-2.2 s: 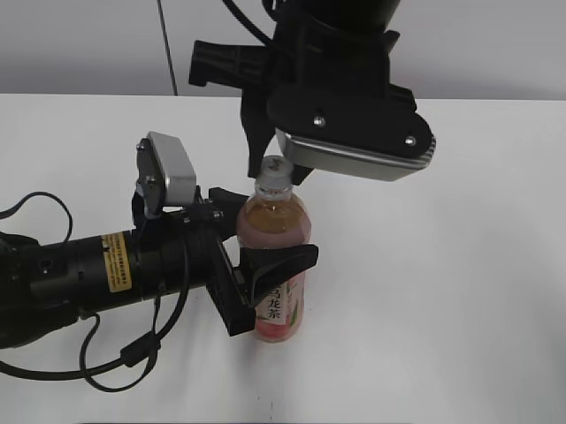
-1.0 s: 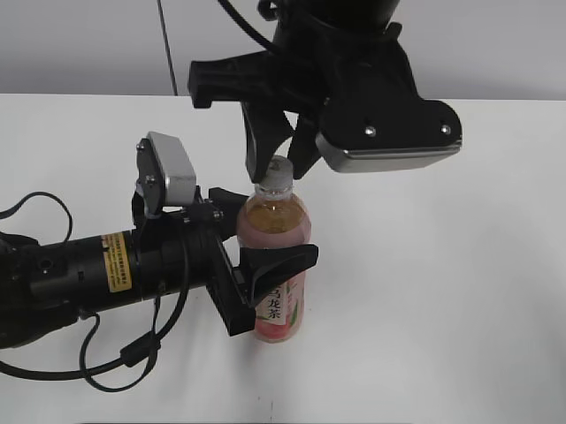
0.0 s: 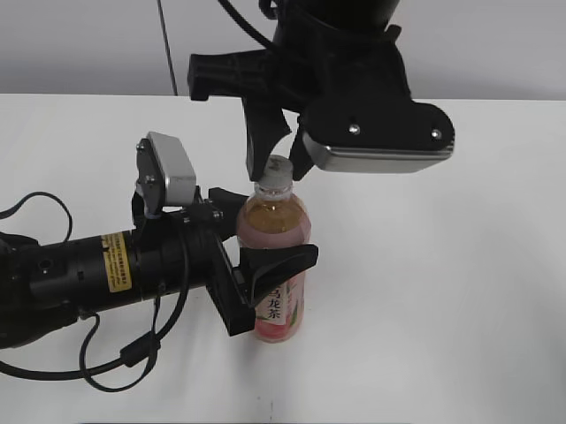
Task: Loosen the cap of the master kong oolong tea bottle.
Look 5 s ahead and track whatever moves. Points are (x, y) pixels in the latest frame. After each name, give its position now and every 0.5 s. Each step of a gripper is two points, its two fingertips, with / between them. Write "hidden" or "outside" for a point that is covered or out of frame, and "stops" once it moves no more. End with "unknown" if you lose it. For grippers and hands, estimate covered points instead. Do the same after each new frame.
white bottle cap: (275, 170) (270, 166) (271, 160) (331, 126) (411, 148) hidden hidden (485, 283) stops
robot's right gripper: (285, 169)/(253, 169) (286, 168)/(253, 166) (281, 162)/(246, 156) (343, 136)/(315, 119) (436, 162)/(422, 142) (473, 235)/(472, 218) (497, 276)/(513, 262) (483, 285)/(521, 265) (564, 280)/outside outside outside

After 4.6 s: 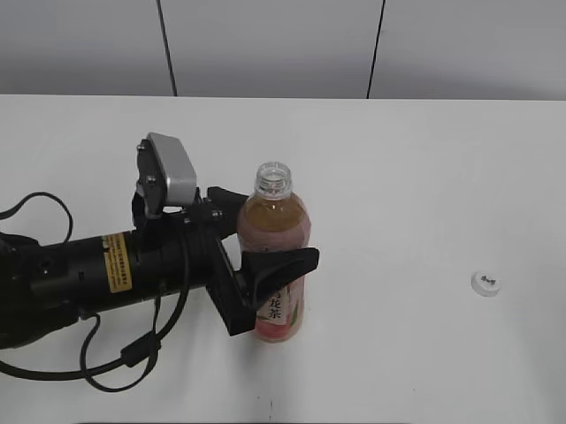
robot's left gripper: (290, 215)/(312, 251) (289, 212)/(314, 253) (285, 190)/(313, 231) (283, 173)/(312, 213) (270, 125)/(304, 161) (211, 69)/(253, 100) (90, 12)/(139, 16) outside outside stops

